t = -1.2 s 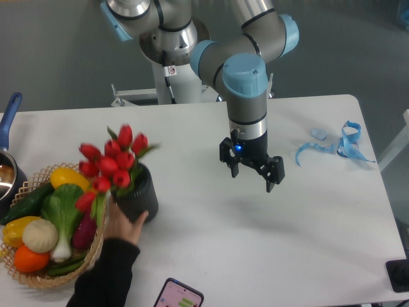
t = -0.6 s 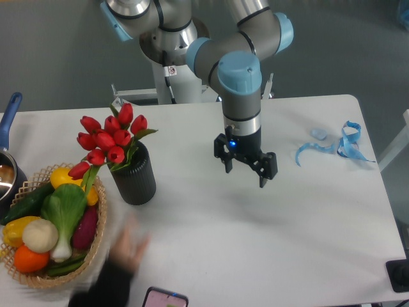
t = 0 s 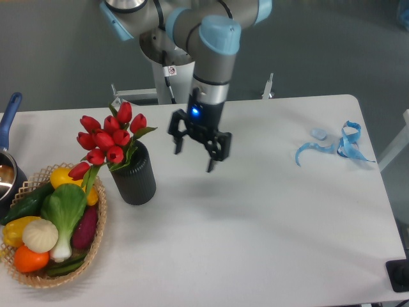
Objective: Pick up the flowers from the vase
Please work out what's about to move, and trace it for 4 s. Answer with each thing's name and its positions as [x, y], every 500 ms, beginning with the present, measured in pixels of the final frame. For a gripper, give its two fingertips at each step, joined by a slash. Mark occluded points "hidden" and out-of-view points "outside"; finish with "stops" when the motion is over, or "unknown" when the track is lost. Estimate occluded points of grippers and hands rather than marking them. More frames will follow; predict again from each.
red tulip bouquet: [111, 143] [111, 143] [111, 143] [111, 142] [113, 140] [132, 108] [178, 91] [238, 110] [280, 152]
gripper: [212, 166]/[183, 150] [169, 158]/[142, 138] [138, 156]/[114, 132] [122, 168]/[106, 149] [113, 149]/[113, 149] [126, 124]/[126, 124] [162, 109]/[162, 109] [233, 128]/[233, 128] [270, 165]/[270, 165]

